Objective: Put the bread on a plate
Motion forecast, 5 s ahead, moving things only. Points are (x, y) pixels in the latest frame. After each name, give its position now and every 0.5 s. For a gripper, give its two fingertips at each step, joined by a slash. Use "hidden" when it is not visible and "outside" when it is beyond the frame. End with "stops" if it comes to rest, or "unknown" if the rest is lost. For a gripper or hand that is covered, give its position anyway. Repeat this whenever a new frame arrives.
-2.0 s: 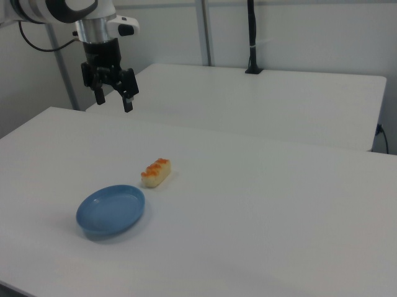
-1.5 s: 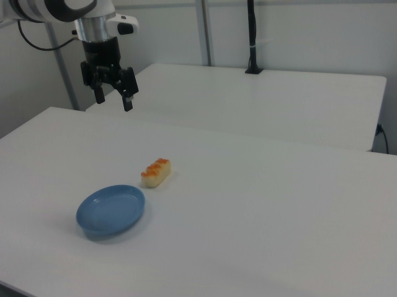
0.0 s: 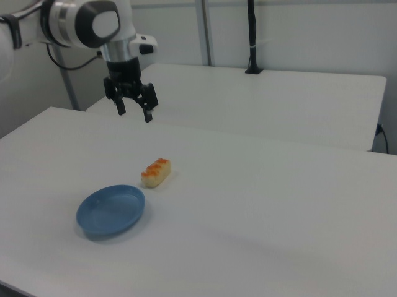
bread with orange topping: (156, 173) (156, 173) (156, 173) (147, 170) (136, 167) (120, 184) (106, 206) (111, 207) stops
gripper: (149, 121)/(125, 115) (163, 148)/(141, 142) (168, 169)/(146, 165) (167, 173)/(155, 171) (153, 163)/(143, 160) (123, 191)/(112, 187) (119, 205)/(108, 201) (128, 207)/(111, 201) (128, 175)/(107, 169) (125, 125)/(102, 120) (130, 110)/(104, 106)

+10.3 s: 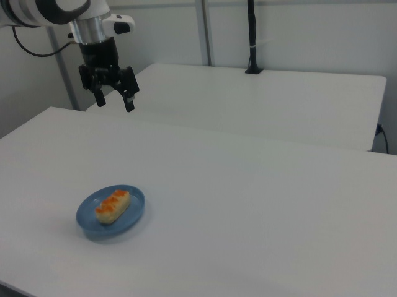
gripper: (131, 110)/(105, 106) (131, 110)/(104, 106) (131, 111)/(105, 107) (130, 110)/(104, 107) (130, 111)/(104, 107) (129, 115)/(103, 111) (132, 123)/(106, 119) stops

